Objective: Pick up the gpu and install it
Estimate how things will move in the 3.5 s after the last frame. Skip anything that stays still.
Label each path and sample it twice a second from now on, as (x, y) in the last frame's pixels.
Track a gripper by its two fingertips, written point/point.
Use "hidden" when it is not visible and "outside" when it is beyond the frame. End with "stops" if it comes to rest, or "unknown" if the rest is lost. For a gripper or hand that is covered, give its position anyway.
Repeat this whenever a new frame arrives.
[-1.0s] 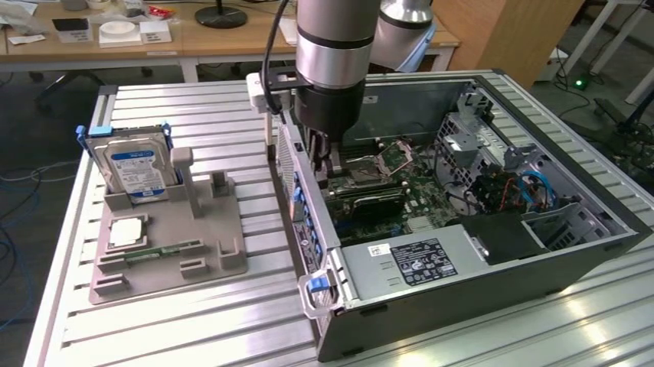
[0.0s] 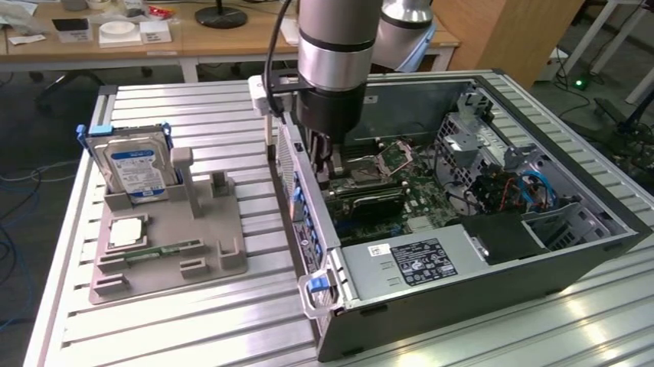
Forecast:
gripper: (320, 187)/(320, 188) (324, 186)/(324, 186) (330, 185)/(330, 185) (335, 185)/(336, 185) (343, 185)/(343, 185) (350, 185)/(350, 185) (356, 184)/(356, 185) (356, 184)/(356, 184)

